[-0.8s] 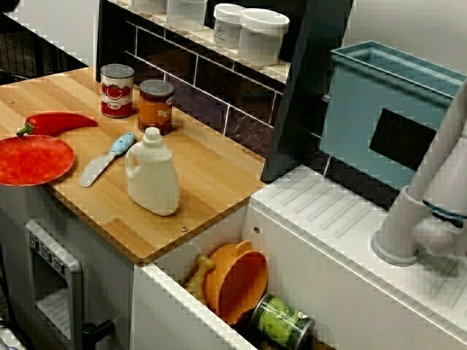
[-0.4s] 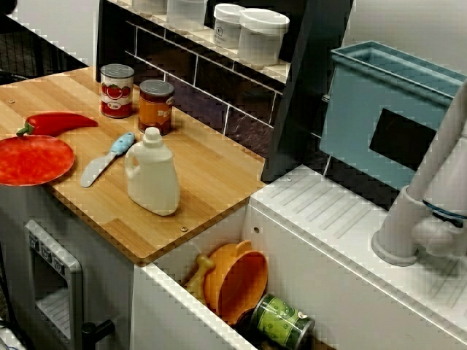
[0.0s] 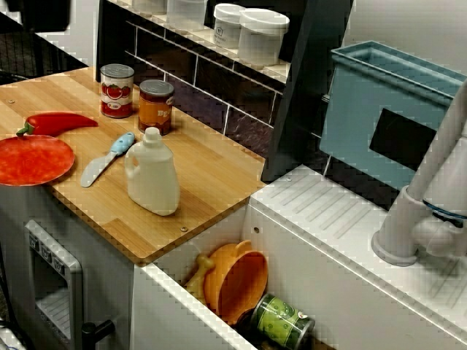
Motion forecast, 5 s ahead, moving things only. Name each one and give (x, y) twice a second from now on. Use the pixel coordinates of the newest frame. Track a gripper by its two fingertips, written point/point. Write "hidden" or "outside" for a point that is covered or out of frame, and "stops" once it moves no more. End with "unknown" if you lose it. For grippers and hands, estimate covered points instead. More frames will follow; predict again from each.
black robot gripper: (44, 31)/(58, 18) (84, 50)/(98, 36) (132, 90)/(146, 71) (153, 121)/(168, 98) (171, 135)/(186, 111) (171, 136)/(186, 112) (156, 151)/(172, 127) (136, 167)/(157, 143) (130, 169)/(153, 145) (129, 167)/(153, 144) (138, 168)/(151, 149)

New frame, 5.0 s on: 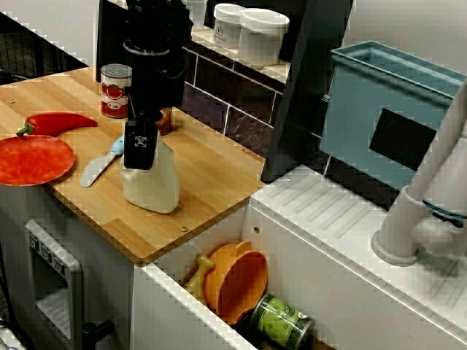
white plastic milk jug: (150, 174) (155, 172) (151, 171) (165, 119) (179, 76) (191, 44) (189, 28) (176, 44) (165, 58) (159, 74) (156, 91)
black robot gripper: (138, 168)/(151, 149) (148, 169)/(155, 154) (144, 166)/(151, 152) (160, 111)/(166, 99) (175, 65)/(180, 55) (190, 34)/(194, 25) (190, 15)/(190, 7) (179, 30)/(175, 22) (169, 47)/(163, 39) (162, 69)/(157, 60) (157, 87)/(152, 78)

